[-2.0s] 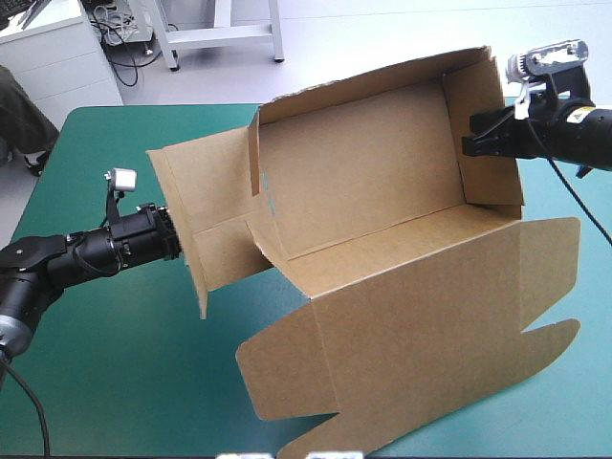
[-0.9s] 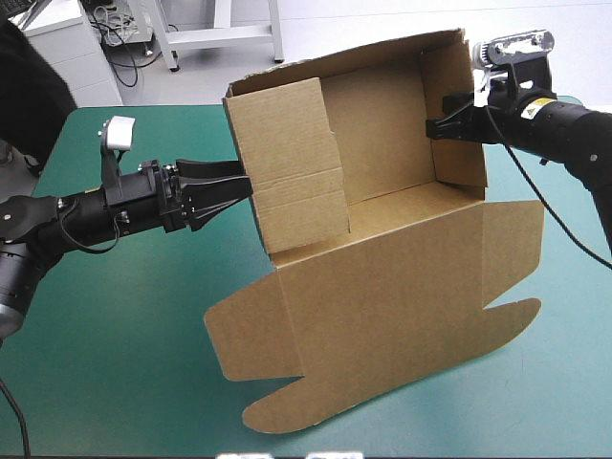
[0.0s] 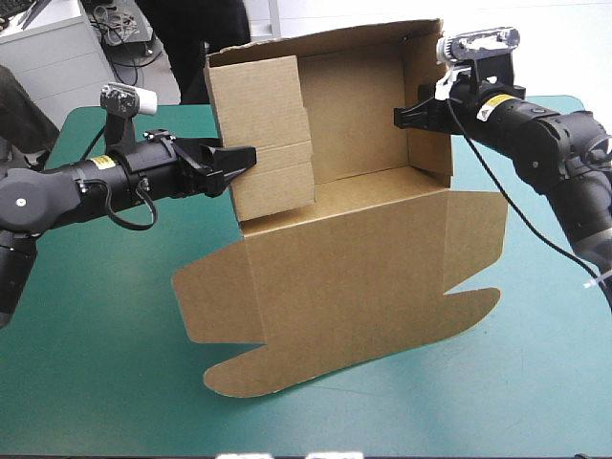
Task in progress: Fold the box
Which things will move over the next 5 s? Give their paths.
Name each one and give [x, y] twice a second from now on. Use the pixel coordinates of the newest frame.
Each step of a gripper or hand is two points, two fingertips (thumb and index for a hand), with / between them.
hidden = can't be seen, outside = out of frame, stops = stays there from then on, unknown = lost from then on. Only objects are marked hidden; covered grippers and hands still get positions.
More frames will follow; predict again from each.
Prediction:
brown cardboard box: [337, 212] [331, 208] [334, 206] [338, 242] [342, 286] [339, 307] [332, 313] [326, 317] stops
left gripper: [234, 144]/[255, 155] [227, 142]/[256, 146] [221, 134]/[239, 137] [232, 157]/[247, 159] [248, 187]/[261, 189] [252, 202]/[268, 204] [250, 209]/[271, 212] [244, 206]/[274, 210] [219, 182]/[252, 188] [190, 213]/[215, 221] [171, 264]/[194, 272]
right gripper: [419, 93]/[428, 91] [411, 93]/[421, 92] [417, 96]/[426, 95] [415, 132]/[425, 131] [412, 175]/[421, 175] [405, 198]/[420, 198] [396, 210]/[419, 208] [380, 223]/[421, 218] [383, 198]/[430, 192] [390, 190]/[438, 183] [394, 201]/[424, 197]
passer-by's hand: outside outside outside outside outside outside outside outside [182, 10]/[173, 14] [32, 74]/[27, 84] outside

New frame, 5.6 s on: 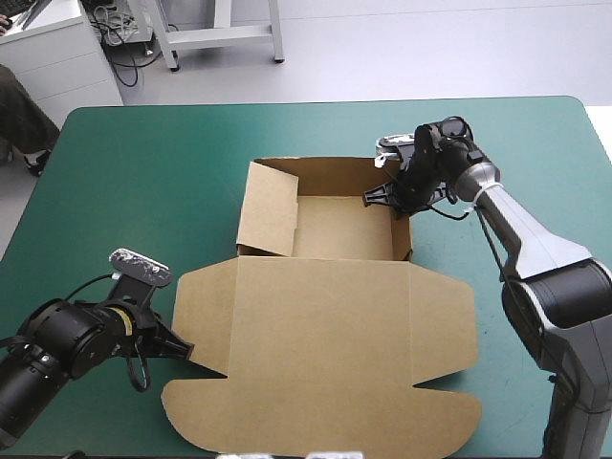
brown cardboard box: [324, 319] [375, 313] [459, 254] [504, 252] [521, 254] stops
left gripper: [149, 323]/[170, 331] [145, 322]/[166, 331] [142, 319]/[163, 329] [142, 319]/[163, 328] [142, 318]/[163, 328] [142, 317]/[163, 326] [142, 313]/[164, 321] [144, 306]/[167, 313] [137, 318]/[161, 323] [111, 347]/[141, 351] [106, 361]/[138, 365]
right gripper: [398, 213]/[407, 212] [415, 198]/[424, 196] [532, 151]/[541, 151] [591, 160]/[593, 162] [605, 168]/[610, 174] [599, 167]/[610, 174] [592, 149]/[610, 154] [506, 159]/[542, 156] [480, 269]/[528, 261] [496, 354]/[556, 343] [496, 380]/[559, 370]

